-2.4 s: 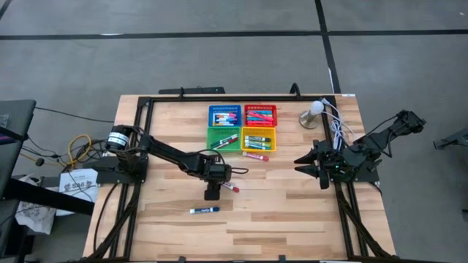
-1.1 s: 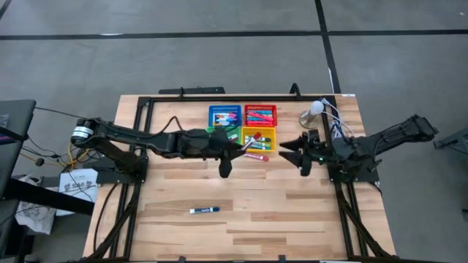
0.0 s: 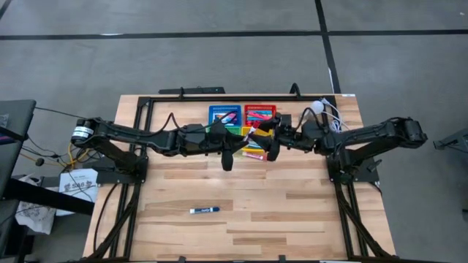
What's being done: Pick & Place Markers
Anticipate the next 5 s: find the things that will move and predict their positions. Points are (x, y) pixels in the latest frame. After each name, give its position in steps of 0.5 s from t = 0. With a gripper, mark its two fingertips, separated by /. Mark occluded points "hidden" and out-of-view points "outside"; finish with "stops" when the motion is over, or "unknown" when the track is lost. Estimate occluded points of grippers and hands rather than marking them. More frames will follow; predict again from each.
red-capped marker: (250, 132) (250, 132) (250, 132) (250, 131) (251, 129) (256, 125) (264, 122) hidden (258, 139) stops
robot's left gripper: (247, 139)/(248, 143) (247, 139)/(248, 143) (247, 139)/(248, 143) (247, 138)/(248, 142) (243, 135)/(248, 148) (225, 140)/(230, 154) (208, 138)/(214, 150) (192, 134)/(198, 145) (191, 132)/(196, 143) (190, 128)/(196, 139) (189, 126)/(196, 137)
robot's right gripper: (248, 133)/(250, 122) (248, 129)/(251, 120) (249, 127)/(250, 124) (249, 127)/(250, 124) (249, 126)/(250, 124) (253, 126)/(254, 124) (263, 120)/(264, 118) (259, 131)/(259, 128) (256, 137)/(256, 135) (256, 141)/(256, 139) (255, 143)/(255, 140)

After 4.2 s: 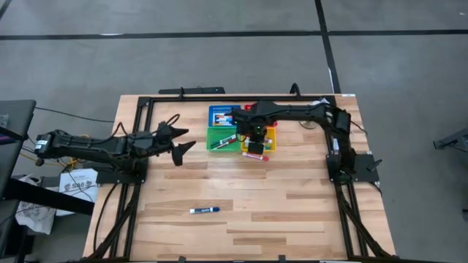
robot's right gripper: (257, 140)/(257, 137) (256, 143)/(256, 141) (255, 142)/(255, 139) (254, 141)/(255, 134) (260, 154)/(260, 146) (258, 176)/(257, 167) (262, 171)/(262, 164) (260, 166)/(261, 159) (256, 164)/(256, 157) (254, 163)/(255, 156) (257, 166)/(258, 159)

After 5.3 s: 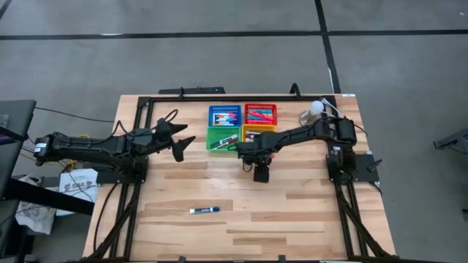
pink marker: (261, 154) (260, 160) (259, 162) (259, 162) (259, 163) (259, 153) (260, 143) (260, 134) (260, 136) stops
robot's right gripper: (260, 170)/(261, 164) (263, 166)/(264, 159) (258, 169)/(259, 162) (258, 169)/(259, 163) (260, 168)/(260, 166) (259, 168)/(260, 166) (258, 140)/(258, 137) (258, 137)/(258, 134) stops

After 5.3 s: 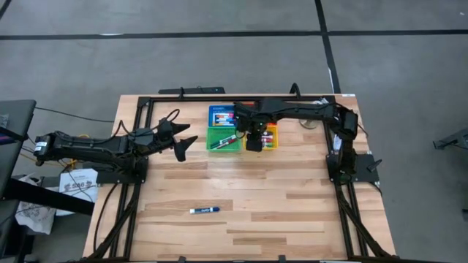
blue-capped marker: (205, 210) (205, 210) (205, 210) (205, 210) (205, 210) (205, 210) (205, 209) (205, 206) (205, 206) (206, 205) (208, 199)
robot's left gripper: (192, 126)/(198, 137) (198, 137)/(200, 150) (215, 155)/(216, 169) (215, 192)/(216, 203) (207, 207)/(209, 220) (197, 200)/(201, 213) (195, 196)/(198, 210) (193, 196)/(195, 210) (197, 195)/(199, 209) (197, 194)/(199, 207) (202, 197)/(202, 200)
robot's right gripper: (252, 138)/(252, 133) (265, 131)/(266, 125) (287, 134)/(289, 128) (294, 144)/(294, 138) (293, 145)/(294, 139) (293, 145)/(294, 139) (293, 145)/(294, 139) (293, 145)/(294, 139) (293, 142)/(294, 137) (293, 142)/(294, 137) (287, 143)/(288, 138)

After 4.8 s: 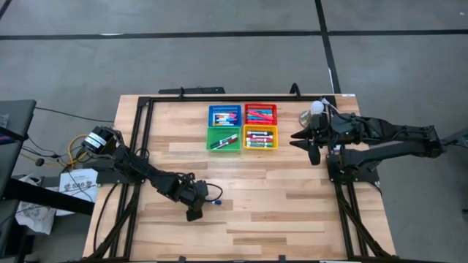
blue-capped marker: (207, 202) (213, 195) (222, 188) (229, 168) (230, 134) (227, 134) stops
robot's left gripper: (201, 196)/(202, 203) (202, 197)/(203, 200) (216, 191)/(217, 194) (224, 174)/(225, 177) (228, 144)/(229, 147) stops
robot's right gripper: (290, 143)/(291, 137) (282, 147)/(283, 142) (273, 148)/(273, 143) (270, 153)/(270, 144) (247, 141)/(247, 131) (232, 138)/(232, 129) (234, 139)/(233, 129) (234, 139)/(233, 129) (228, 137)/(227, 126) (225, 134)/(224, 123) (224, 135)/(224, 127)

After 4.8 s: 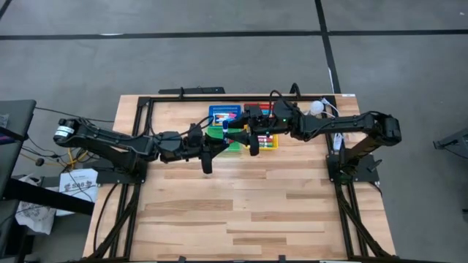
blue-capped marker: (225, 132) (226, 132) (227, 133) (227, 133) (229, 132) (243, 126) (259, 121) (260, 131) stops
robot's left gripper: (228, 142)/(229, 145) (228, 142)/(230, 145) (230, 142)/(231, 145) (230, 142)/(231, 145) (228, 138)/(231, 148) (210, 136)/(214, 150) (196, 133)/(199, 146) (186, 135)/(189, 148) stops
robot's right gripper: (224, 135)/(224, 126) (224, 134)/(223, 126) (224, 135)/(223, 126) (224, 132)/(224, 130) (224, 130)/(224, 128) (234, 131)/(234, 129) (256, 125)/(256, 122) (256, 131)/(256, 129) (254, 136)/(254, 133) stops

